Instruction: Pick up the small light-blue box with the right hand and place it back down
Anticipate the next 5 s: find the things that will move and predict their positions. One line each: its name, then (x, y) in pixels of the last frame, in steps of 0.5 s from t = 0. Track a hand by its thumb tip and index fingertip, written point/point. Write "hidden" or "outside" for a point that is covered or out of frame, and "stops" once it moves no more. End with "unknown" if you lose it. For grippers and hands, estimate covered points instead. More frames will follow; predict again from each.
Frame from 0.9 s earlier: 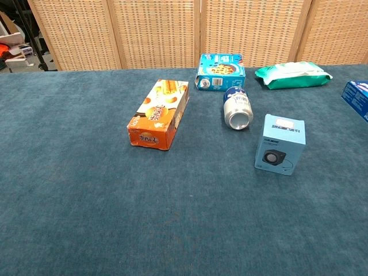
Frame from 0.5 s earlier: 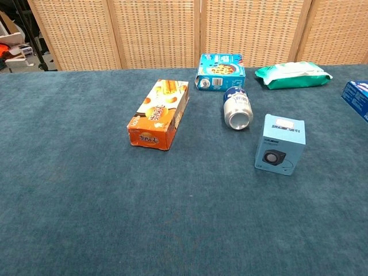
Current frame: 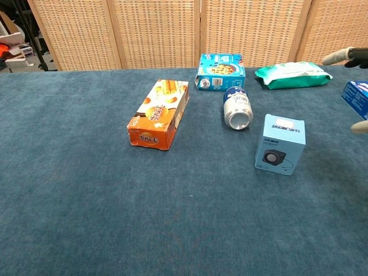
small light-blue speaker box: (280, 144) (280, 144) (281, 144) (295, 130) (339, 142) (364, 157) (367, 157) (367, 157) (367, 156) (358, 145) (343, 158)
right robot hand: (352, 129)/(323, 62) (298, 149)/(277, 94) (280, 151)/(268, 112) (293, 140)/(279, 102) (351, 154)/(318, 119) (367, 167)/(351, 134) (367, 164)/(343, 115) (367, 163)/(333, 115) (367, 165)/(349, 131) (363, 162)/(346, 125) (360, 162)/(335, 130)

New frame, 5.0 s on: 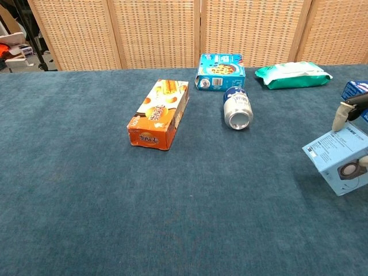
small light-blue speaker box: (343, 158) (345, 158) (356, 165) (363, 169) (363, 169) (363, 169) (356, 165) (341, 126) (339, 118) (339, 145) (338, 154)
right robot hand: (360, 162)/(335, 130) (367, 164)/(335, 122) (367, 162)/(350, 113) (367, 166)/(341, 116) (367, 179)/(311, 138) (367, 187)/(305, 150) (367, 184)/(317, 158) (352, 146)/(314, 104) (349, 127)/(321, 86) (345, 152)/(323, 114) (344, 160)/(323, 121)

